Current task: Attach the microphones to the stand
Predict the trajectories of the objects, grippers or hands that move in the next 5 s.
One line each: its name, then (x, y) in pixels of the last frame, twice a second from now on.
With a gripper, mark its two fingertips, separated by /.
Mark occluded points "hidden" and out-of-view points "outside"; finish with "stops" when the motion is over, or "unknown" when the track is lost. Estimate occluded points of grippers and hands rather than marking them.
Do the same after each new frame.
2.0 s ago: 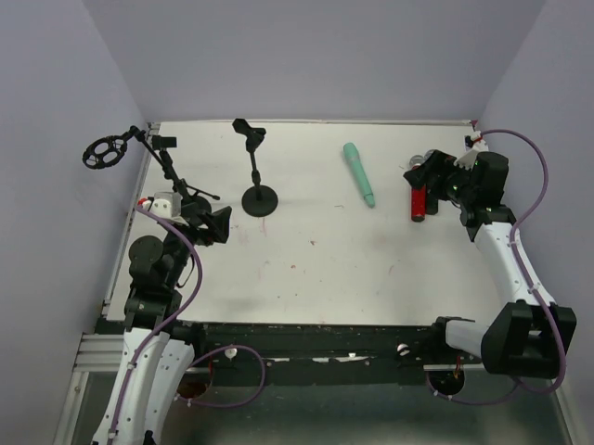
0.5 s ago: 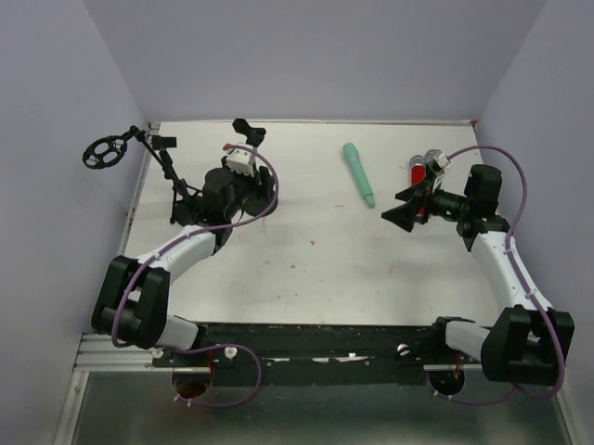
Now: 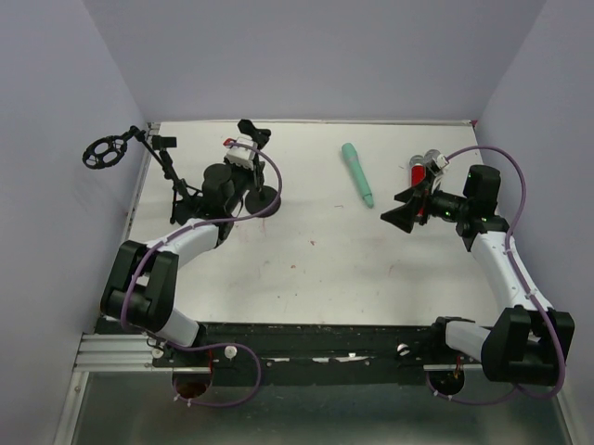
black round-base microphone stand: (259, 172) (280, 185) (325, 210) (332, 209) stops
robot's left gripper: (257, 159)/(264, 161) (280, 173)/(280, 173) (324, 197)/(324, 197) (324, 194)/(336, 197) (308, 194)/(338, 205) (272, 176)/(298, 191) (254, 191)/(281, 211) stops
robot's right gripper: (382, 214)/(395, 197) (383, 214)/(396, 196) (383, 214)/(396, 196) (383, 214)/(396, 196) (384, 213)/(398, 195) (396, 190)/(420, 186) (413, 168)/(434, 171) (409, 179)/(430, 181) (407, 185)/(427, 186) (405, 191)/(422, 192) (403, 195)/(417, 196)

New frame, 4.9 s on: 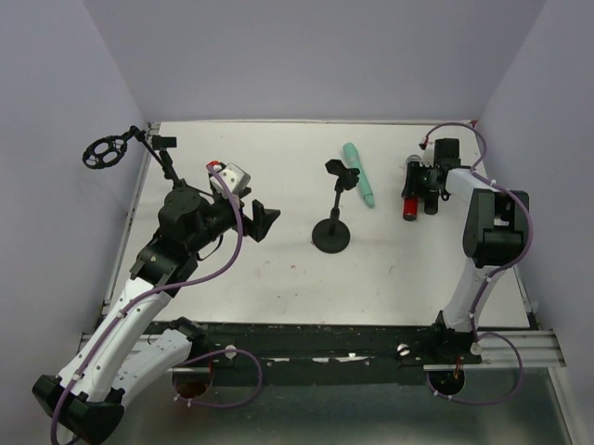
red glitter microphone: (411, 187) (408, 186) (404, 177) (407, 147) (408, 140) (400, 167) (394, 184) (389, 193) (383, 202) (382, 206) (385, 210)
robot's left gripper: (252, 189)/(279, 210) (252, 189)/(279, 210) (252, 190)/(279, 211) (258, 194)/(283, 218) (290, 175)/(297, 197) (332, 177)/(335, 170) (367, 184)/(381, 175) (376, 198)/(392, 189) (387, 204)/(401, 196) (390, 208)/(397, 203) (388, 213)/(394, 209)
robot's right gripper: (403, 195)/(418, 196) (403, 195)/(414, 196) (399, 183)/(410, 184) (402, 165)/(413, 160) (417, 153)/(425, 135) (416, 187)/(419, 166) (415, 185)/(416, 165) (413, 188)/(414, 168) (402, 200)/(401, 181) (403, 203)/(402, 184) (400, 219)/(401, 176)

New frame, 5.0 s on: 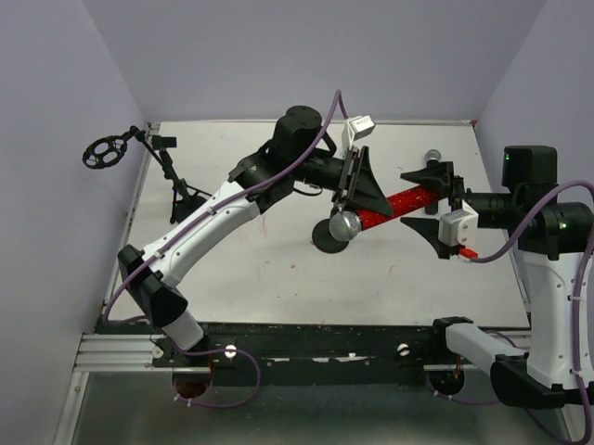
red glitter microphone: (385, 210) (337, 202) (332, 199) (360, 201) (373, 217) (371, 215) (365, 207) (358, 162) stops
robot's left gripper: (387, 213)/(393, 209) (335, 209)/(338, 212) (324, 205)/(330, 207) (355, 201)/(363, 201) (372, 219)/(381, 219) (371, 221)/(383, 221) (265, 191)/(276, 219) (323, 180)/(339, 199) (342, 147)/(360, 156) (349, 144)/(365, 148) (353, 144)/(363, 145)
robot's right gripper: (400, 219)/(401, 176) (410, 223)/(411, 167) (401, 201)/(400, 150) (392, 222)/(392, 174) (393, 228)/(390, 195) (393, 225)/(391, 205) (382, 236)/(381, 217) (367, 193)/(366, 185) (365, 192)/(362, 186) (364, 198)/(360, 192) (363, 203)/(359, 196)

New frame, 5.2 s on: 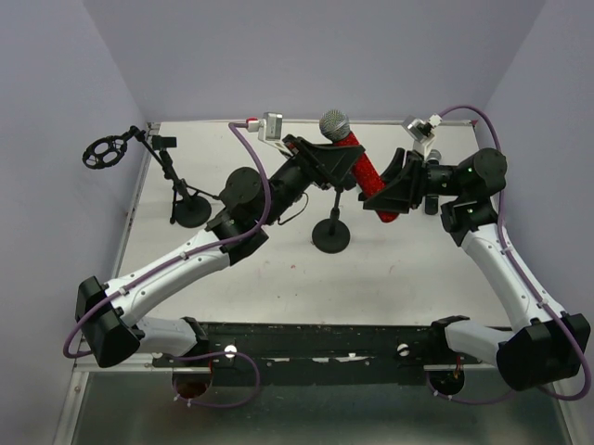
black round-base microphone stand: (335, 209) (335, 209) (334, 207) (333, 201) (333, 194) (332, 190) (332, 190) (332, 190) (332, 190) (332, 192) (326, 198)
red glitter microphone: (358, 165) (314, 176) (272, 215) (263, 242) stops
robot's left gripper: (352, 142)/(361, 144) (323, 149)/(330, 154) (271, 201)/(280, 215) (267, 228)/(277, 241) stops
robot's right gripper: (363, 203)/(358, 196) (362, 203)/(360, 175) (348, 204)/(352, 177) (337, 187)/(344, 158) (332, 174)/(340, 145) (340, 170)/(352, 139) (352, 174)/(349, 138) (337, 178)/(330, 146) (338, 171)/(331, 144) (333, 160)/(330, 146) (325, 169)/(327, 153)

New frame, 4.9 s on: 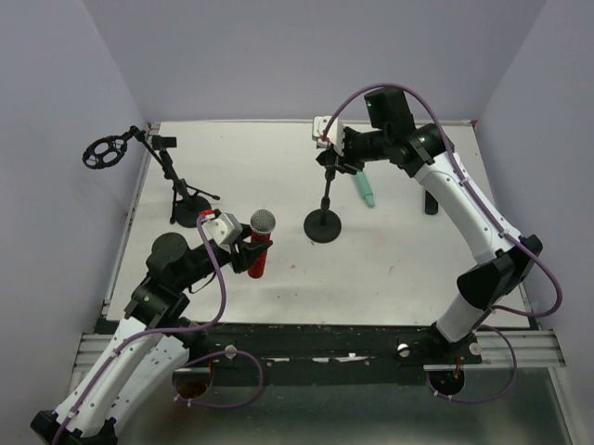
red glitter microphone: (260, 243) (260, 243) (259, 244) (259, 244) (259, 244) (266, 225) (280, 178) (297, 144) (315, 142) (324, 140) (326, 140)
robot's left gripper: (263, 228)/(273, 240) (263, 228)/(273, 241) (262, 228)/(272, 241) (263, 228)/(272, 241) (263, 229)/(273, 241) (264, 229)/(273, 242) (273, 178)/(284, 191) (303, 121)/(313, 134) (322, 125)/(331, 138) (333, 122)/(341, 136) (337, 123)/(344, 137)
robot's right gripper: (325, 167)/(327, 153) (325, 180)/(330, 149) (346, 177)/(346, 142) (338, 185)/(333, 153) (338, 186)/(333, 158) (337, 181)/(334, 167) stops

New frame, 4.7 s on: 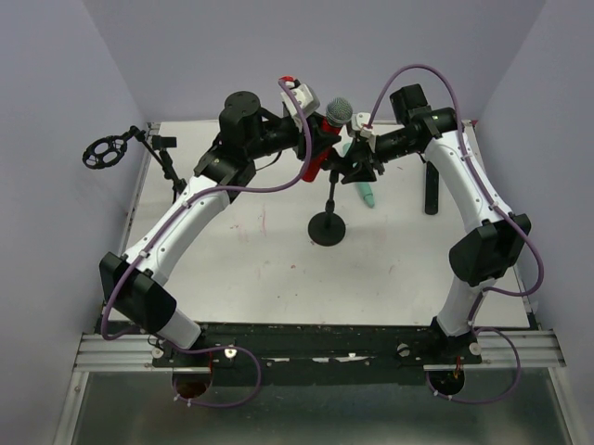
red glitter microphone: (326, 140) (327, 140) (328, 141) (329, 142) (332, 146) (334, 146) (336, 147) (335, 147) (335, 148) (334, 152) (333, 155)
robot's left gripper: (334, 124)/(342, 137) (336, 122)/(343, 136) (337, 124)/(344, 138) (339, 126)/(345, 140) (340, 131)/(346, 145) (346, 132)/(350, 146) (346, 132)/(351, 146) (347, 134)/(352, 148) (347, 134)/(352, 148) (348, 134)/(352, 148) (346, 141)/(351, 154)
robot's right gripper: (340, 181)/(337, 167) (339, 181)/(337, 168) (339, 182)/(337, 168) (338, 185)/(335, 171) (337, 185)/(335, 173) (339, 187)/(337, 175) (341, 199)/(337, 172) (353, 193)/(350, 164) (349, 189)/(346, 162) (346, 184)/(344, 167) (344, 179)/(343, 170)

